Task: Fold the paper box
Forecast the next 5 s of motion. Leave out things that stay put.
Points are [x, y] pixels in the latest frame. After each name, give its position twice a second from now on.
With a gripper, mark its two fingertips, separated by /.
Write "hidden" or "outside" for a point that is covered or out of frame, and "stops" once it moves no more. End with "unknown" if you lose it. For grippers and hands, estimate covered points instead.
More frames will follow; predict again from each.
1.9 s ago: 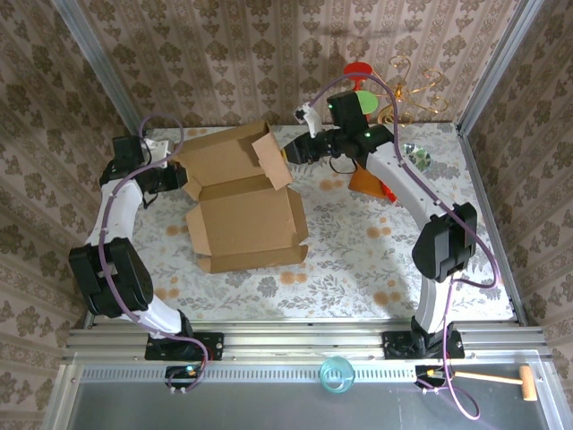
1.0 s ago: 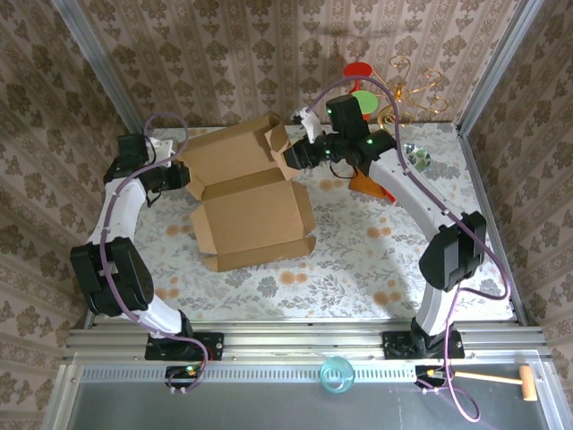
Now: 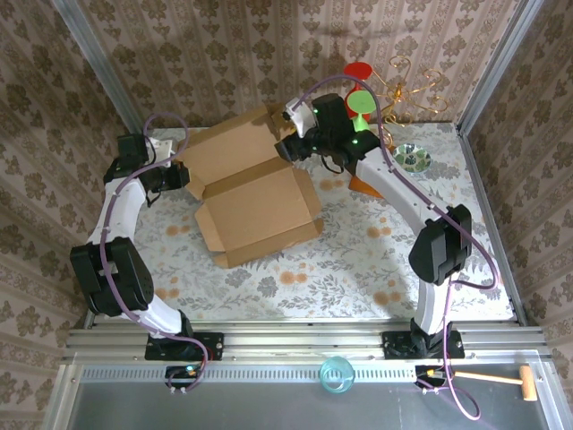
brown cardboard box: [251, 186] [249, 190] [247, 194] [245, 198] [247, 194] [248, 190] [250, 185] [253, 187] [257, 184] [259, 181] [261, 177]
robot's right gripper: [279, 143]/[294, 132] [284, 136]/[296, 126] [299, 145]/[308, 135] [285, 157]/[290, 148] [278, 156]/[284, 147] [267, 149]/[277, 138] [272, 132]/[273, 132] [280, 133]/[281, 133] [281, 130]/[282, 130] [285, 124]/[290, 122] [287, 118]/[294, 115]

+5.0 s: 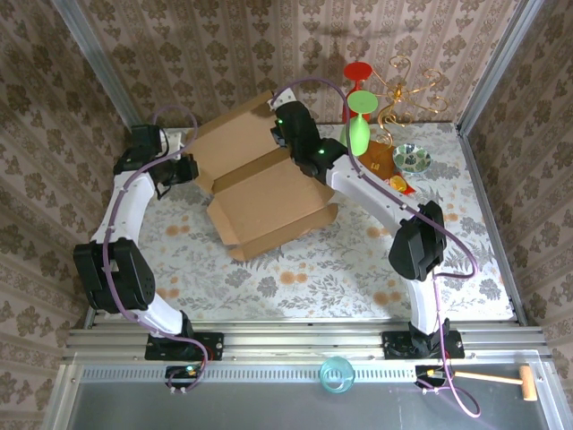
brown cardboard box: [261, 177] [261, 178] [262, 188] [263, 192] [260, 200] [260, 205] [262, 209] [266, 210] [271, 212] [265, 213] [261, 216]
robot's left gripper: [195, 171]/[196, 170] [195, 167]/[197, 167] [197, 172]/[203, 171] [206, 184]/[216, 181] [208, 178]/[215, 176] [210, 177]/[211, 177] [210, 183]/[223, 182] [211, 163]/[227, 158] [216, 182]/[233, 176] [209, 177]/[228, 173] [208, 177]/[227, 172]
robot's right gripper: [287, 117]/[294, 114] [290, 118]/[290, 118] [294, 132]/[295, 132] [298, 137]/[299, 137] [294, 143]/[294, 143] [295, 147]/[296, 147] [296, 152]/[297, 152] [307, 150]/[308, 150] [307, 159]/[307, 159] [306, 166]/[306, 166] [310, 174]/[311, 174]

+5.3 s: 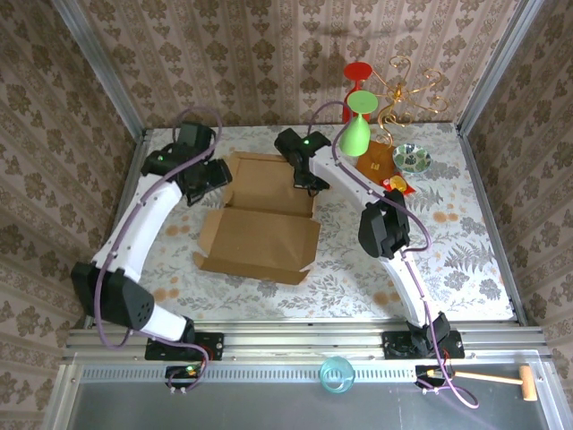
brown cardboard box: [262, 219] [262, 215] [264, 214] [265, 212] [258, 208] [251, 203] [257, 212] [262, 218] [261, 211] [259, 206] [259, 207]
green plastic goblet: [358, 125] [358, 125] [366, 125] [370, 124] [360, 124] [364, 127] stops
robot's left gripper: [205, 185]/[224, 177] [217, 247]/[238, 230] [214, 258]/[235, 238] [229, 238]/[229, 238] [216, 230]/[217, 229] [197, 206]/[197, 206] [212, 183]/[212, 183] [235, 174]/[235, 174] [240, 167]/[241, 168] [147, 159]/[167, 152] [173, 192]/[180, 176]
robot's right gripper: [318, 185]/[318, 185] [324, 204]/[325, 204] [328, 215]/[329, 215] [327, 217]/[328, 217] [304, 215]/[322, 228] [273, 199]/[295, 212] [282, 176]/[299, 174] [294, 160]/[309, 148] [294, 160]/[299, 155] [302, 164]/[302, 164] [298, 164]/[299, 164]

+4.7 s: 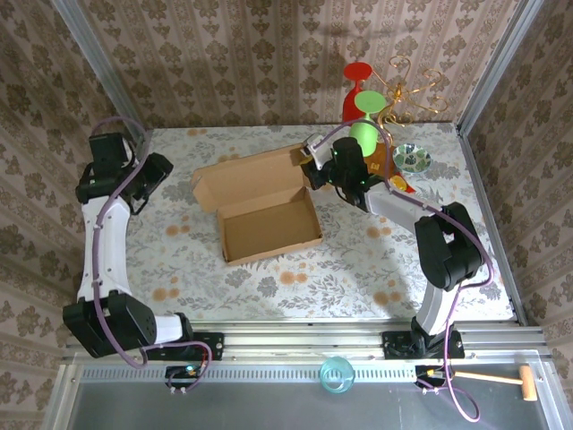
brown cardboard box: [261, 205] [257, 208] [257, 214] [261, 215] [265, 210] [267, 210] [268, 209] [269, 209] [271, 210] [272, 215] [274, 220]
robot's left gripper: [155, 180]/[167, 167] [183, 192]/[188, 176] [203, 203]/[204, 186] [189, 203]/[191, 185] [196, 202]/[198, 183] [208, 214]/[207, 193] [217, 206]/[214, 186] [218, 205]/[216, 192] [218, 206]/[217, 198] [219, 214]/[219, 207] [220, 220]/[221, 214]
robot's right gripper: [302, 162]/[302, 162] [297, 165]/[297, 165] [291, 166]/[292, 166] [296, 164]/[297, 163] [299, 162]/[300, 162] [300, 162]/[300, 162] [301, 161]/[302, 161] [300, 162]/[301, 162] [297, 160]/[299, 160] [295, 174]/[301, 174] [297, 187]/[310, 188]

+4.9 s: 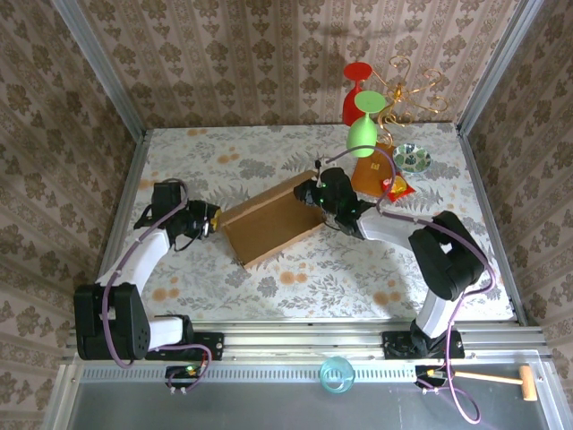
robot's left gripper: [220, 219]/[220, 213] [222, 221]/[223, 215] [224, 222]/[225, 217] [224, 222]/[226, 217] [221, 229]/[225, 220] [223, 233]/[230, 222] [229, 234]/[233, 229] [232, 229]/[234, 226] [226, 225]/[238, 219] [233, 236]/[244, 227] [236, 235]/[239, 233]
robot's right gripper: [297, 183]/[308, 184] [301, 195]/[315, 196] [305, 208]/[324, 210] [317, 208]/[337, 208] [304, 188]/[322, 202] [309, 206]/[325, 220] [315, 226]/[331, 238] [323, 212]/[343, 220] [324, 203]/[344, 207] [322, 208]/[340, 212] [324, 217]/[342, 220]

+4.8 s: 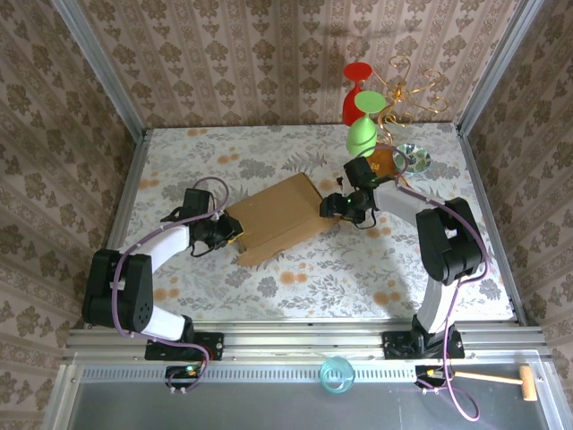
robot's left gripper: [238, 235]/[242, 232] [232, 234]/[233, 233] [233, 235]/[234, 234] [226, 223]/[234, 216] [234, 234]/[244, 226] [240, 233]/[241, 232] [242, 234]/[242, 234] [239, 235]/[239, 235] [236, 232]/[236, 232] [222, 218]/[230, 208] [210, 233]/[213, 214]
robot's right gripper: [323, 215]/[340, 218] [327, 209]/[346, 211] [328, 212]/[345, 220] [326, 218]/[342, 227] [326, 220]/[339, 228] [325, 220]/[338, 228] [330, 218]/[345, 227] [323, 218]/[336, 228] [313, 217]/[323, 227] stops

